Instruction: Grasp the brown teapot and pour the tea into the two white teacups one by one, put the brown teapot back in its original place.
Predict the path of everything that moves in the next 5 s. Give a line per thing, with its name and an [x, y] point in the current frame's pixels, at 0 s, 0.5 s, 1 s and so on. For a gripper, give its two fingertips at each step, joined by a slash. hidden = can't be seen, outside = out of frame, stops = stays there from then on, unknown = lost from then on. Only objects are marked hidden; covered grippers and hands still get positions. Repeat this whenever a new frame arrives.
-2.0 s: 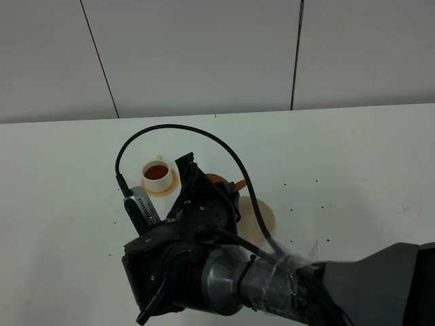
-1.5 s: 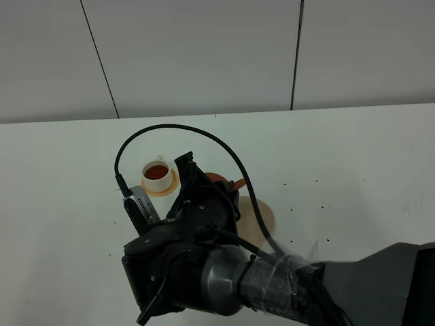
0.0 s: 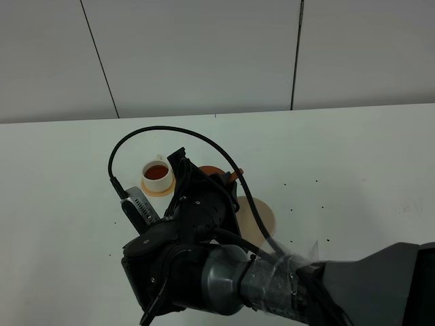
brown clay teapot: [208, 193] [208, 193] [208, 193] [208, 193] [208, 192] [213, 196] [210, 196] [192, 217] [193, 217] [228, 191] [248, 184]
black robot gripper: [233, 185]/[226, 175] [233, 185]/[226, 175] [233, 185]/[226, 175] [233, 185]/[226, 175] [233, 185]/[226, 175] [239, 190]/[233, 178] [239, 194]/[236, 181] [225, 242]/[228, 224] [227, 245]/[229, 226] [255, 218]/[261, 198] [270, 211]/[278, 189]

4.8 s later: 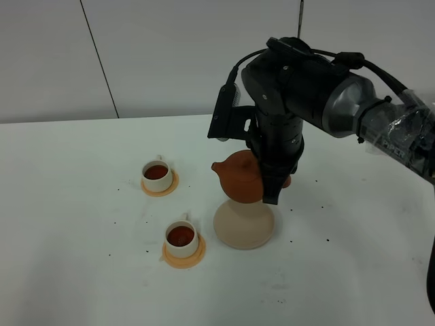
brown clay teapot: [248, 177] [247, 192] [246, 208] [245, 212] stops
black robot gripper: [271, 202]/[279, 181] [269, 219]/[278, 197] [268, 236]/[276, 213] [266, 242]/[275, 218] [266, 244]/[275, 219] [266, 246]/[277, 218] [266, 241]/[285, 214] [276, 210]/[288, 191] [301, 161]/[292, 151] outside outside

